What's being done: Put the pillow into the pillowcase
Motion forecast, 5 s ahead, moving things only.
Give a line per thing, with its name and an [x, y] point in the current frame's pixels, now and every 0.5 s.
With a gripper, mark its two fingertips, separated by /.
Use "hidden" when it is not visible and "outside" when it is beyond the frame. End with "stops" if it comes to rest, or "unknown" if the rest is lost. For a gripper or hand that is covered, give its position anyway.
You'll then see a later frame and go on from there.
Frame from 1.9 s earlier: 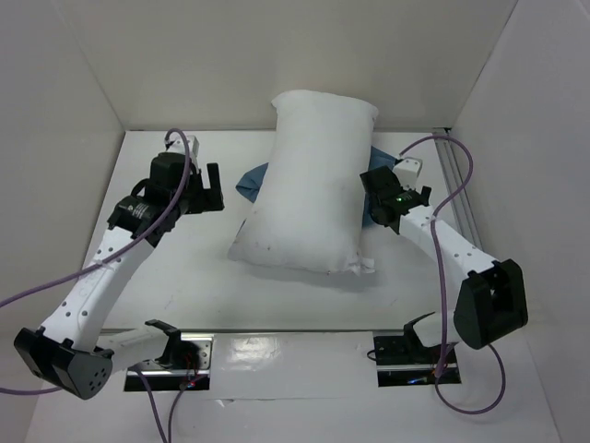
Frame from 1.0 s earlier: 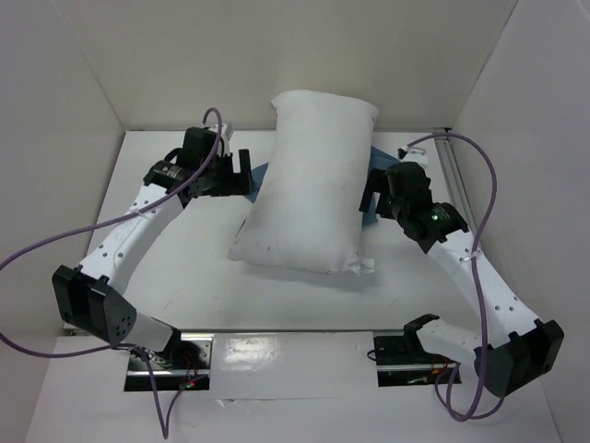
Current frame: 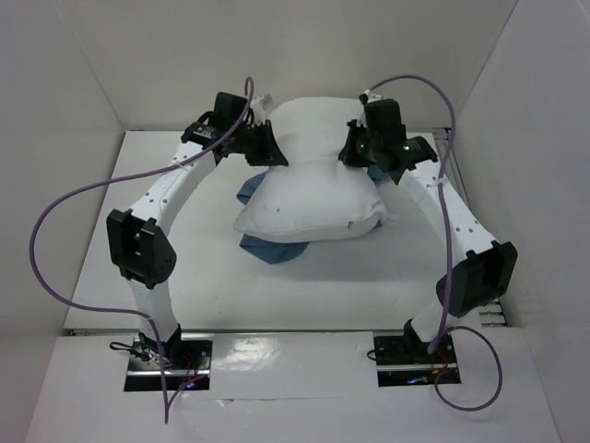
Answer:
white pillow: [315, 174] [370, 199] [402, 221] [407, 229] [411, 228] stops
blue pillowcase: [311, 197] [308, 200] [301, 203] [296, 204] [294, 201] [286, 185] [271, 190] [263, 190] [244, 188] [216, 174] [219, 162]
robot's left gripper: [288, 164]/[288, 164] [346, 172]/[346, 172] [353, 235]/[376, 244] [254, 201]/[278, 197] [280, 221]/[282, 221] [245, 171]/[245, 171] [237, 171]/[237, 171] [232, 171]/[232, 171] [215, 162]/[215, 162] [144, 124]/[144, 124] [94, 89]/[94, 89]
robot's right gripper: [341, 156]/[341, 156] [409, 160]/[409, 160] [413, 197]/[447, 207] [323, 215]/[352, 213] [338, 243]/[370, 245] [317, 222]/[350, 222] [282, 222]/[311, 219] [254, 231]/[283, 224] [280, 227]/[280, 227] [313, 170]/[313, 170] [354, 119]/[354, 119]

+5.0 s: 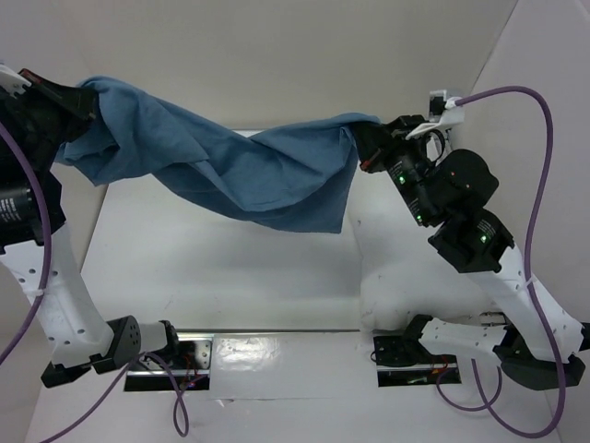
blue pillowcase: [219, 162] [194, 144] [214, 175] [238, 206] [238, 206] [238, 203] [234, 186] [214, 151] [244, 214] stops
robot's left gripper: [92, 89]/[92, 89] [102, 76]/[102, 76] [182, 170]/[203, 163] [179, 211]/[202, 198] [163, 255]/[183, 235] [175, 258]/[184, 247] [166, 204]/[166, 204] [162, 140]/[162, 140] [174, 179]/[189, 167] [150, 228]/[167, 207] [148, 233]/[164, 213]
robot's right gripper: [354, 119]/[354, 119] [295, 99]/[295, 99] [279, 101]/[299, 103] [261, 187]/[285, 184] [277, 243]/[302, 234] [287, 257]/[300, 251] [263, 184]/[263, 184] [308, 139]/[308, 139] [328, 183]/[350, 182] [249, 266]/[273, 250] [234, 261]/[248, 250]

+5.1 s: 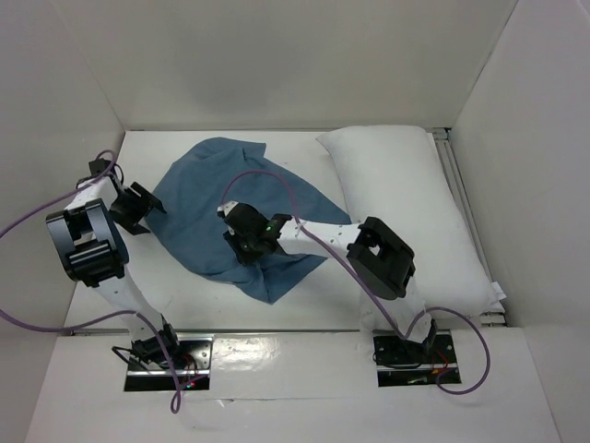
blue pillowcase: [244, 216] [243, 210] [253, 198] [256, 198] [257, 197] [256, 180] [213, 142] [222, 204] stops
robot's left gripper: [149, 231]/[164, 213] [156, 204]/[156, 204] [136, 176]/[150, 159] [149, 228]/[165, 208] [154, 216]/[163, 202] [144, 117]/[144, 117] [124, 117]/[124, 117] [125, 178]/[137, 158] [211, 182]/[227, 174] [289, 231]/[312, 235] [299, 224]/[316, 228]
robot's right gripper: [240, 260]/[244, 256] [252, 201]/[252, 201] [267, 162]/[267, 162] [280, 181]/[280, 181] [284, 179]/[284, 179] [304, 117]/[304, 117] [300, 162]/[300, 162] [272, 267]/[288, 256] [328, 178]/[347, 179] [383, 175]/[405, 183] [382, 179]/[405, 187]

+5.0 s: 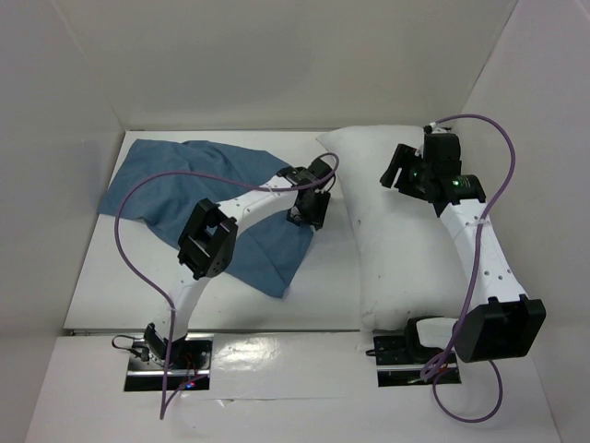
white pillow: [413, 228] [413, 228] [412, 228] [385, 217] [349, 211] [351, 209] [370, 216] [378, 225] [382, 228] [381, 219] [373, 256]
blue pillowcase: [219, 206] [219, 206] [218, 205] [218, 205] [206, 213] stops
robot's left gripper: [299, 224]/[316, 228] [300, 227]/[300, 227] [266, 182]/[266, 182] [261, 190]/[261, 190] [249, 191]/[249, 191] [247, 190]/[247, 190] [245, 189]/[245, 189] [230, 183]/[230, 183] [230, 184]/[230, 184] [228, 179]/[228, 179] [229, 173]/[229, 173]
robot's right gripper: [382, 179]/[405, 187] [383, 179]/[406, 186] [354, 155]/[385, 160] [336, 156]/[336, 156] [286, 183]/[311, 172] [349, 231]/[366, 232] [401, 234]/[401, 234] [359, 195]/[390, 204] [298, 180]/[310, 182] [324, 169]/[324, 169] [296, 249]/[301, 246]

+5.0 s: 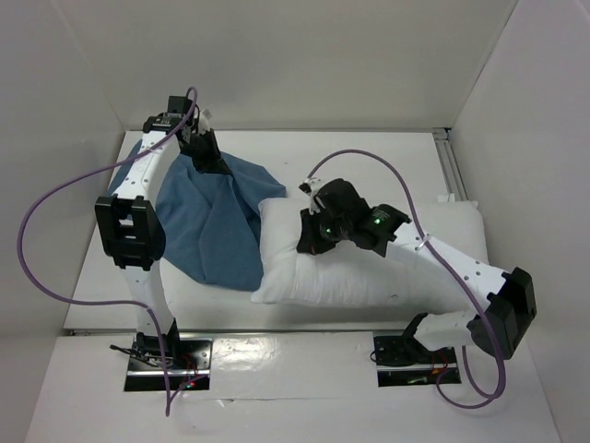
white pillow: [373, 256] [374, 258] [374, 261] [372, 263] [358, 257] [364, 244] [367, 239] stops
blue pillowcase: [207, 212] [207, 212] [206, 212] [203, 212] [199, 210] [197, 207] stops
robot's left gripper: [229, 173]/[229, 173] [229, 174]/[229, 174] [227, 172]/[227, 172] [226, 181]/[226, 181] [223, 186]/[223, 186] [231, 202]/[231, 202] [237, 207]/[237, 207] [239, 208]/[239, 208] [240, 208]/[240, 208] [239, 206]/[239, 206] [232, 201]/[232, 201]
robot's right gripper: [298, 247]/[300, 246] [258, 201]/[285, 191] [275, 226]/[278, 225] [267, 238]/[267, 238] [255, 219]/[255, 219] [278, 184]/[278, 184] [290, 171]/[291, 171] [258, 184]/[278, 179] [244, 245]/[257, 234] [233, 225]/[242, 218] [234, 230]/[234, 230]

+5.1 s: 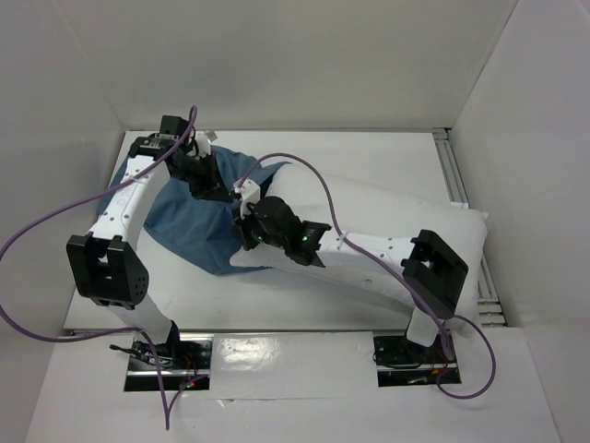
robot's left gripper: [231, 200]/[231, 200] [225, 201]/[225, 201] [224, 204]/[224, 204] [224, 201]/[224, 201] [221, 198]/[221, 198] [219, 198]/[219, 198] [219, 198]/[219, 198] [219, 199]/[219, 199] [216, 202]/[216, 202] [211, 218]/[211, 218] [205, 220]/[205, 220]
robot's right gripper: [230, 231]/[230, 231] [221, 250]/[224, 247] [228, 240]/[243, 229] [230, 233]/[230, 233] [214, 258]/[214, 258] [223, 239]/[243, 223] [222, 242]/[240, 225] [233, 233]/[233, 233] [221, 247]/[221, 247] [207, 273]/[207, 273] [207, 275]/[207, 275]

